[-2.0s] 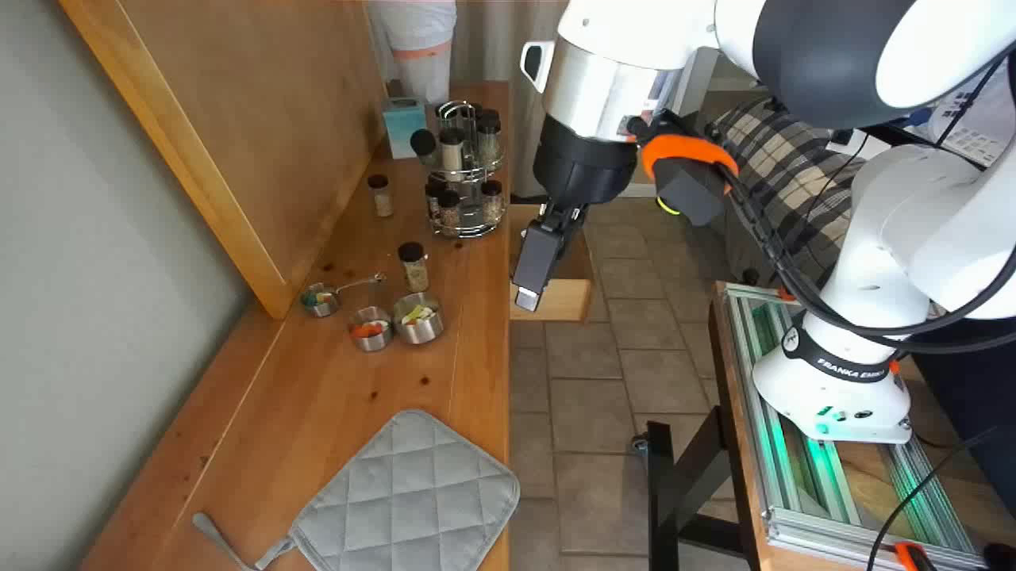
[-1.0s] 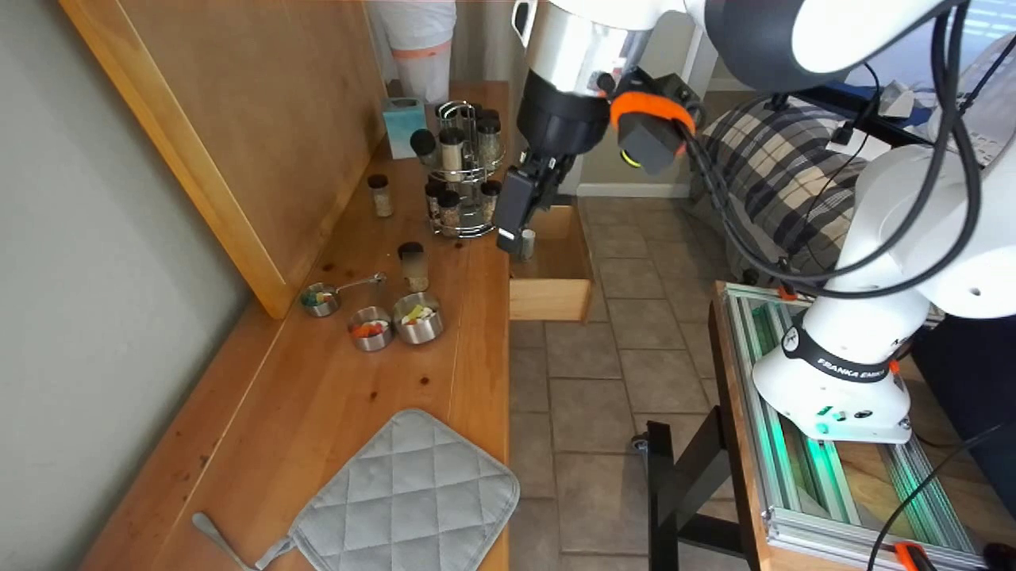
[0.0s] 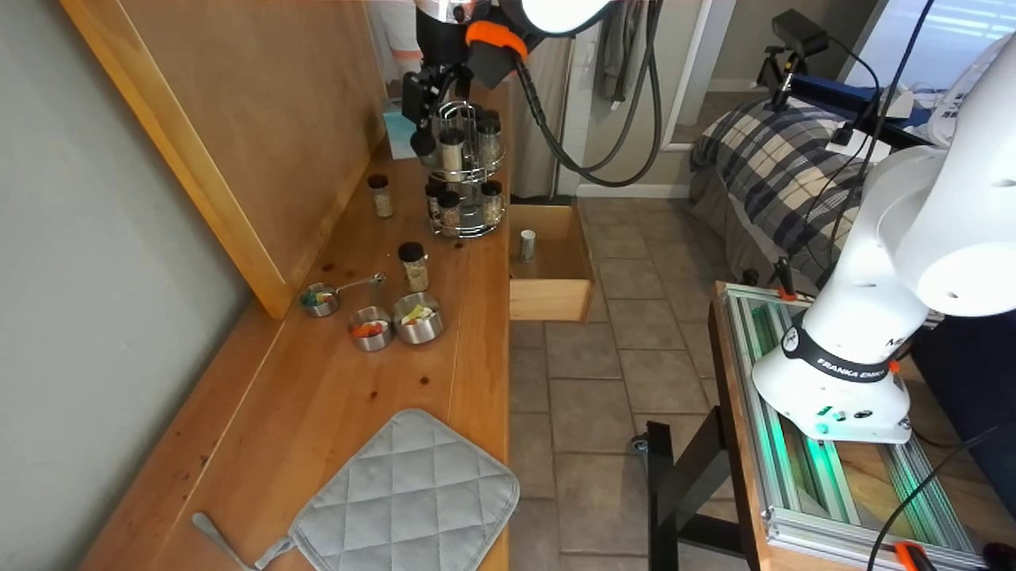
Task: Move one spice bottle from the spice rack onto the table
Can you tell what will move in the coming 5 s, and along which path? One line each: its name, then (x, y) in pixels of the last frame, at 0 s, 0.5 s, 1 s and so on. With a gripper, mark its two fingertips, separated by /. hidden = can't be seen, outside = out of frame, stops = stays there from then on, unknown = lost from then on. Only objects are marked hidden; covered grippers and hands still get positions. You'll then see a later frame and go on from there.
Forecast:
gripper: (459, 95)/(424, 129) (445, 102)/(417, 141) (445, 103)/(421, 144) (441, 103)/(417, 143) (441, 115)/(418, 154) (437, 118)/(414, 155) (431, 98)/(406, 135) (437, 86)/(405, 116) (435, 91)/(397, 112) (442, 104)/(405, 125) (449, 99)/(412, 121)

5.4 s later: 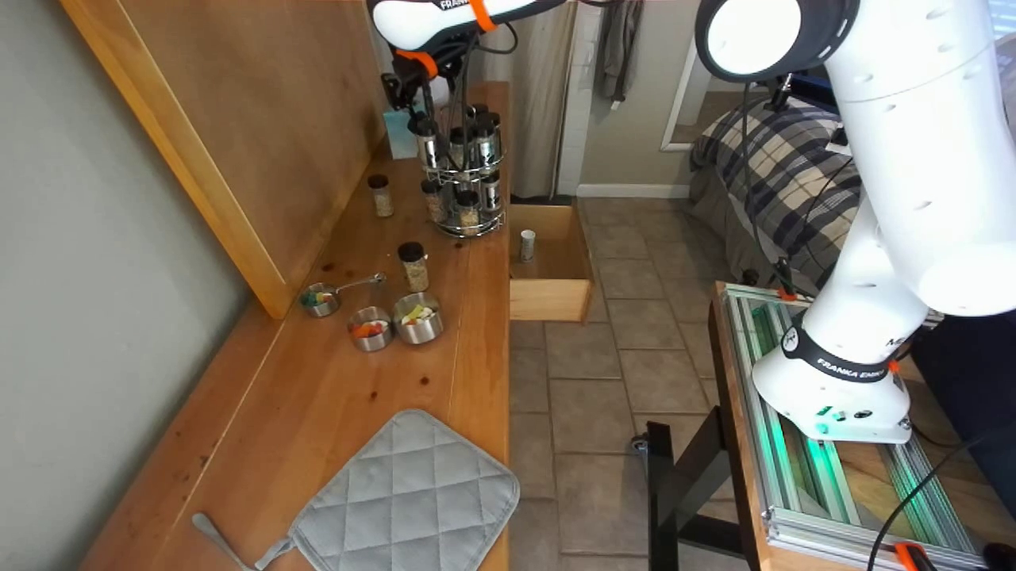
glass spice bottle with black cap: (427, 135) (430, 133) (430, 133) (428, 136) (427, 136) (427, 136) (427, 136) (427, 135) (427, 134) (426, 127) (416, 104)
gripper: (453, 92)/(416, 114) (458, 92)/(421, 114) (470, 84)/(432, 106) (493, 79)/(455, 99) (469, 82)/(429, 96) (456, 101)/(415, 113) (450, 118)/(410, 131) (446, 126)/(410, 137) (433, 111)/(411, 117) (433, 110)/(411, 115) (423, 88)/(399, 90)

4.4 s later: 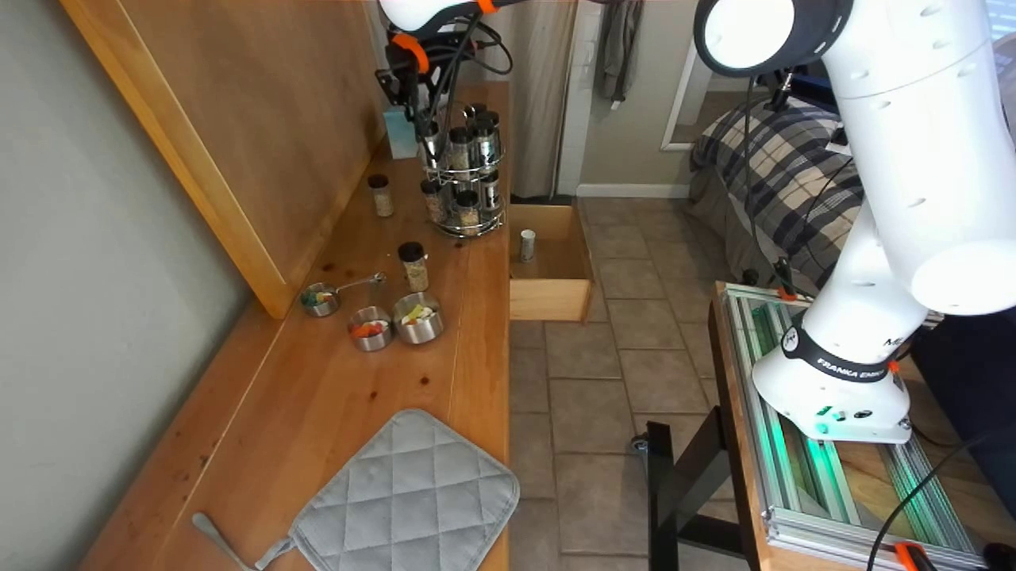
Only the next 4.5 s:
glass spice bottle with black cap: (427, 132) (421, 107) (398, 92) (375, 146) (370, 195) (370, 239) (373, 256) stops
gripper: (433, 111)/(411, 116) (427, 93)/(404, 96) (407, 72)/(383, 70) (383, 120)/(359, 120) (365, 178)/(343, 184) (372, 217)/(354, 226) (374, 236)/(358, 246) (380, 226)/(352, 242) (391, 198)/(359, 219) (401, 174)/(366, 201)

